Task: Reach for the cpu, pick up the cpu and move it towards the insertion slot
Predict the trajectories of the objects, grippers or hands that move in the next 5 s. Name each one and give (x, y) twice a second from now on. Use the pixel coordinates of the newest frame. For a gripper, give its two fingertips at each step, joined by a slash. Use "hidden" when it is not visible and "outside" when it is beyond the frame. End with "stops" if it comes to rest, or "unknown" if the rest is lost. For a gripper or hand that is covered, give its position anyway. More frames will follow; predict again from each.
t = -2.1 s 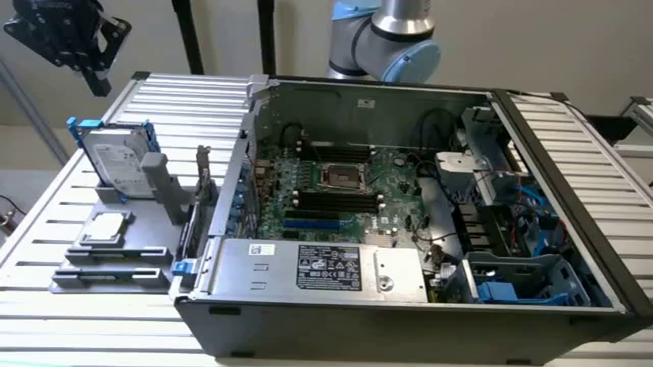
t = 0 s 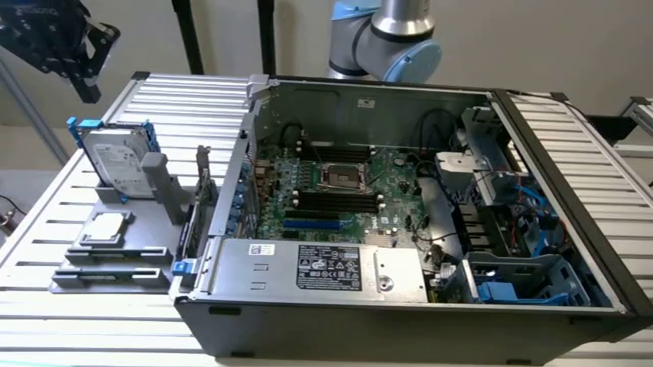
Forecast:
gripper: (94, 101)/(93, 101) (86, 108)/(86, 108) (79, 115)/(78, 115) (72, 123)/(72, 123) (67, 130)/(66, 130) (62, 136)/(62, 136) (59, 139)/(58, 139) (58, 141)/(58, 141) (64, 141)/(53, 141) (74, 142)/(43, 141) (82, 144)/(37, 143)

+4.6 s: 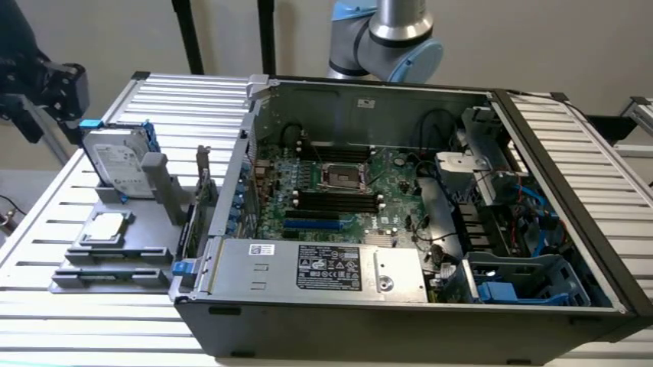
gripper: (75, 142)/(43, 141) (83, 145)/(37, 144) (89, 150)/(38, 148) (91, 155)/(42, 153) (90, 160)/(41, 159) (89, 166)/(41, 165) (91, 172)/(44, 171) (93, 178)/(46, 177) (96, 183)/(49, 182) (98, 188)/(53, 187) (101, 192)/(56, 191)

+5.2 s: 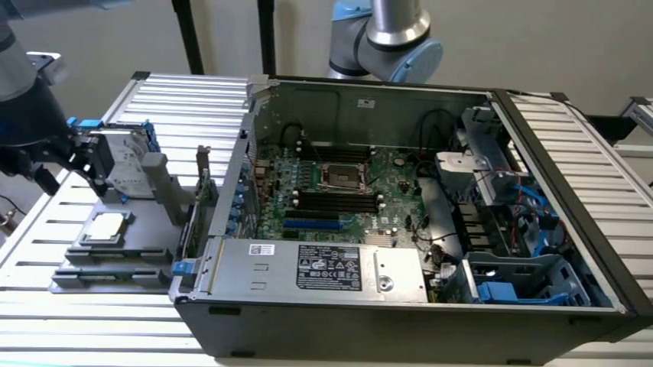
gripper: (102, 193)/(58, 192) (105, 197)/(61, 197) (108, 201)/(65, 200) (112, 205)/(69, 205) (115, 209)/(73, 208) (117, 212)/(76, 212) (120, 216)/(79, 216) (123, 220)/(82, 220) (125, 223)/(86, 223) stops

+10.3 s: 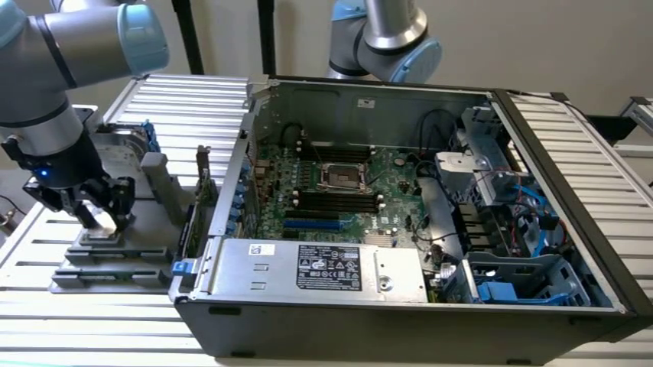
silver square CPU: (104, 224) (99, 217) (94, 210) (92, 201) (92, 190) (93, 180) (99, 169) (110, 158) (121, 148) (134, 139) (152, 135)
gripper: (121, 225)/(93, 225) (119, 221)/(89, 220) (114, 213)/(84, 212) (111, 204)/(80, 203) (109, 194)/(76, 193) (111, 184)/(77, 183) (120, 174)/(85, 172) (131, 162)/(95, 161) (143, 150)/(105, 149) (158, 142)/(119, 140) (175, 138)/(137, 137)

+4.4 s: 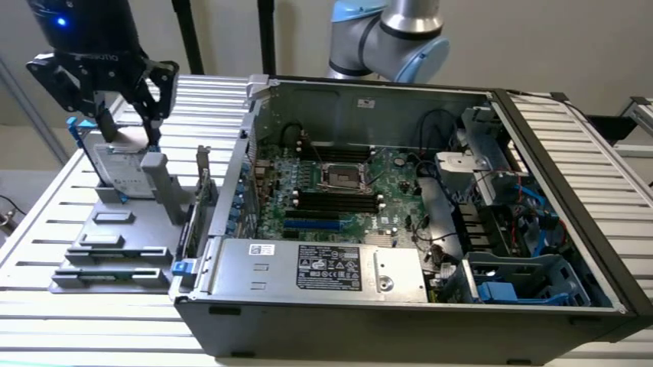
silver square CPU: (131, 140) (149, 136) (167, 132) (185, 129) (205, 126) (227, 124) (247, 123) (266, 123) (286, 123) (302, 122) (313, 118)
gripper: (155, 143)/(116, 141) (172, 139)/(133, 137) (190, 136)/(151, 134) (208, 132)/(169, 130) (227, 129)/(188, 127) (247, 127)/(208, 125) (266, 127)/(228, 125) (285, 127)/(247, 125) (304, 127)/(267, 125) (322, 126)/(286, 124) (334, 122)/(299, 120)

